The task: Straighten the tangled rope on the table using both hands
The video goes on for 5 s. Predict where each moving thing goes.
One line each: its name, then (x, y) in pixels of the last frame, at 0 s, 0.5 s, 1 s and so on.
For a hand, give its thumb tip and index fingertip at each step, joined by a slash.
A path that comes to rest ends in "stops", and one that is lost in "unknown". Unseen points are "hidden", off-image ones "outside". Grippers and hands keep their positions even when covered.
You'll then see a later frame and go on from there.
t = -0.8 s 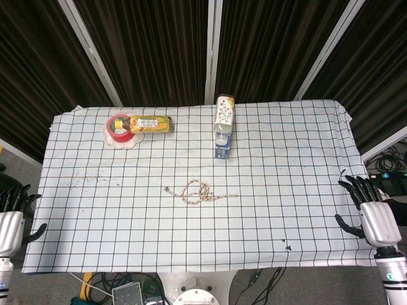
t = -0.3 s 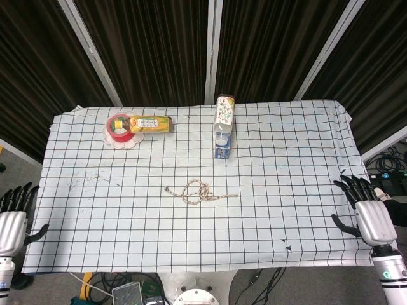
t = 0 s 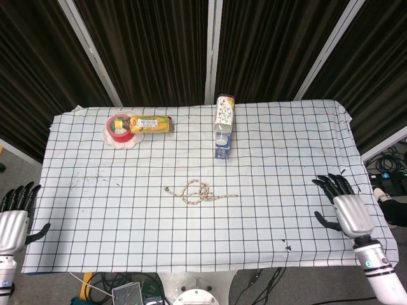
left robot hand: (50, 224)/(40, 186) (48, 224)/(39, 186) (50, 224)/(41, 187) (50, 225)/(40, 187) (49, 225)/(40, 188) (49, 223)/(40, 186) (87, 208)/(91, 179) (140, 196)/(147, 180) (164, 197)/(168, 186) (173, 196)/(175, 189) (174, 195)/(175, 191)
right robot hand: (315, 212)/(312, 180) (251, 197)/(246, 186) (232, 197)/(228, 190) (226, 197)/(223, 192) (225, 196)/(223, 194) (225, 196)/(223, 194) (232, 194)/(230, 191) (236, 188)/(234, 185) stops

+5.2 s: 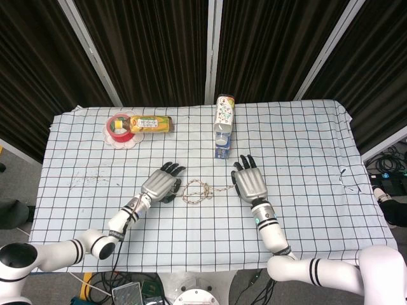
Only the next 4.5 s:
braided beige rope: (201, 191) (201, 191) (200, 190) (200, 190) (199, 191) (197, 192) (205, 199) (208, 199) stops
left robot hand: (175, 195)/(175, 192) (175, 195)/(175, 192) (173, 194)/(173, 191) (173, 193)/(172, 190) (165, 193)/(164, 191) (144, 195)/(143, 193) (124, 199)/(123, 196) (116, 201)/(114, 197) (114, 201)/(113, 198) (113, 203)/(116, 187)
right robot hand: (236, 186)/(234, 184) (236, 186)/(234, 184) (235, 186)/(234, 184) (236, 186)/(234, 184) (246, 186)/(245, 183) (269, 185)/(268, 182) (295, 190)/(294, 187) (306, 194)/(305, 191) (304, 197)/(303, 194) (302, 201)/(302, 184)

